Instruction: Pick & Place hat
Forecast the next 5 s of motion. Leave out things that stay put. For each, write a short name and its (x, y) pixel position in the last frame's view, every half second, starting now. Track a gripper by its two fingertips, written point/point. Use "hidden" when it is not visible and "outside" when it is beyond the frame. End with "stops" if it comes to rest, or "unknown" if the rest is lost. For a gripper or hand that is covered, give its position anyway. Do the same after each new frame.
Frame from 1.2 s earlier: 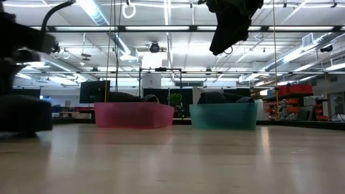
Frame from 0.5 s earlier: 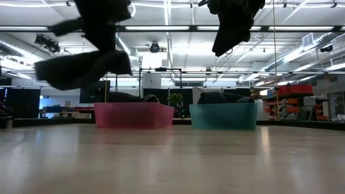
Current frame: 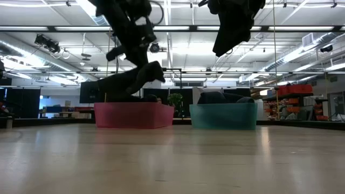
robot's left gripper: (148, 70)/(148, 70) (151, 99)/(150, 100) (148, 95)/(145, 97) (144, 82)/(141, 86) (106, 37)/(105, 35) (99, 37)/(98, 34) (99, 45)/(99, 42) (100, 55)/(100, 52) (100, 58)/(100, 56) stops
robot's right gripper: (215, 52)/(218, 56) (216, 53)/(219, 56) (216, 53)/(219, 56) (221, 56)/(224, 59) (257, 37)/(256, 41) (253, 25)/(250, 32) (263, 32)/(258, 38) (272, 27)/(266, 33) (274, 40)/(267, 46) (272, 58)/(266, 62) (272, 60)/(267, 64)

